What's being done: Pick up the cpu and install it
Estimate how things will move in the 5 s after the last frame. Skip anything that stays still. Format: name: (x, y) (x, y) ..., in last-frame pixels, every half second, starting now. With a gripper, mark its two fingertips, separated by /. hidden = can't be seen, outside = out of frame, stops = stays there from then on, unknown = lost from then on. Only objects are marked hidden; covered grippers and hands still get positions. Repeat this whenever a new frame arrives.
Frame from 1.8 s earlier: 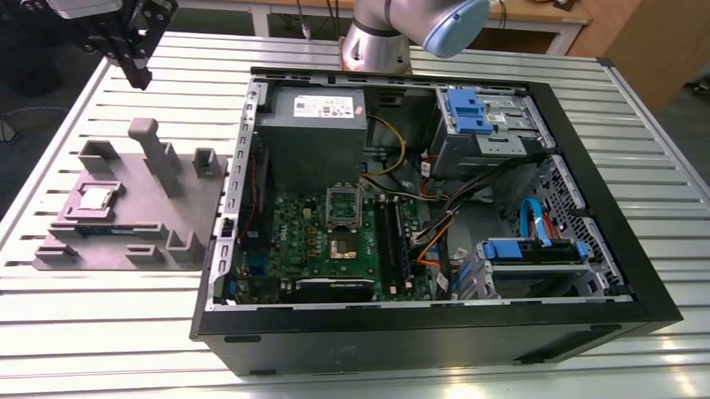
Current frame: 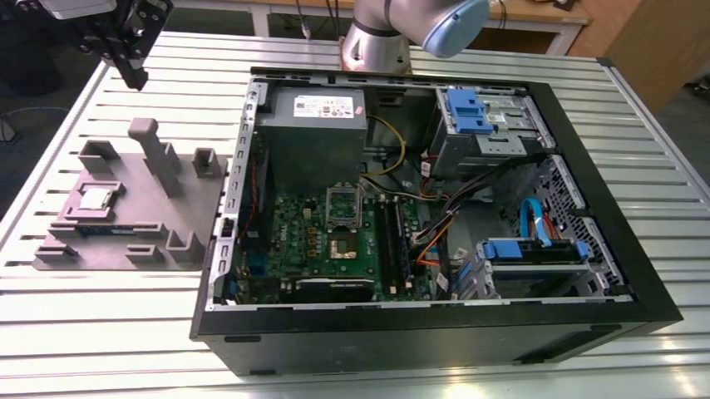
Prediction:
gripper: (141, 90)/(141, 90) (140, 90)/(140, 90) (139, 90)/(139, 90) (138, 90)/(138, 90) (136, 90)/(136, 90) (135, 90)/(135, 90) (133, 90)/(133, 90) (132, 90)/(132, 90) (128, 91)/(127, 91) stops

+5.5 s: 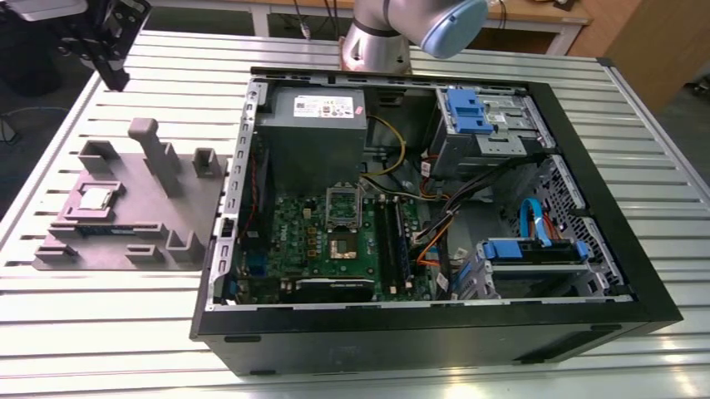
gripper: (123, 91)/(123, 91) (120, 91)/(119, 91) (112, 92)/(111, 91) (101, 92)/(101, 92) (91, 92)/(91, 92) (85, 93)/(85, 93) (82, 93)/(82, 93) stops

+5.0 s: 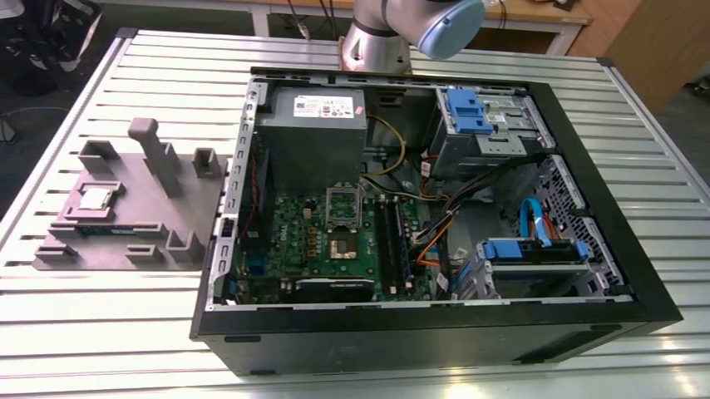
gripper: (78, 93)/(78, 93) (76, 93)/(76, 93) (76, 93)/(76, 93) (75, 93)/(75, 93) (74, 93)/(74, 93) (73, 93)/(73, 93) (73, 93)/(73, 93) (70, 93)/(70, 93) (58, 93)/(58, 93) (42, 93)/(41, 93) (24, 93)/(24, 93)

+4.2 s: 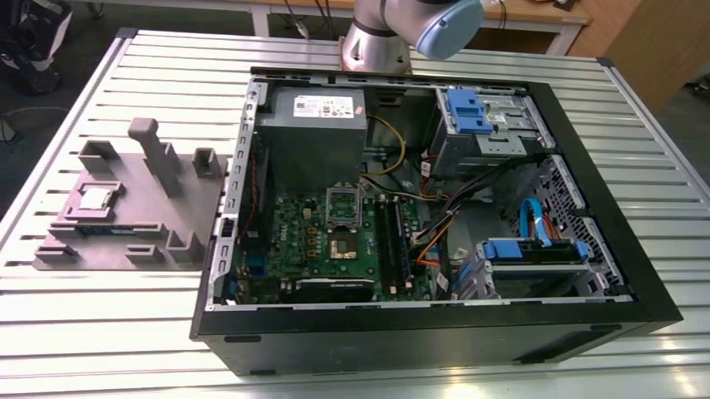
gripper: (52, 93)/(51, 93) (35, 93)/(35, 93) (20, 93)/(19, 93) (19, 93)/(19, 93) (19, 93)/(19, 93) (19, 93)/(18, 93) (27, 93)/(11, 92) (35, 93)/(0, 90) (40, 92)/outside stops

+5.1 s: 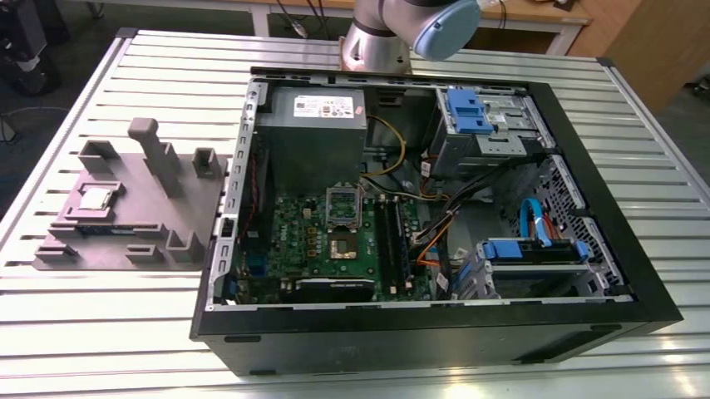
gripper: (42, 94)/outside (43, 95)/outside (43, 96)/outside (44, 97)/outside (47, 101)/(1, 99) (48, 101)/(1, 99) (48, 102)/(2, 100) (51, 106)/(6, 104) stops

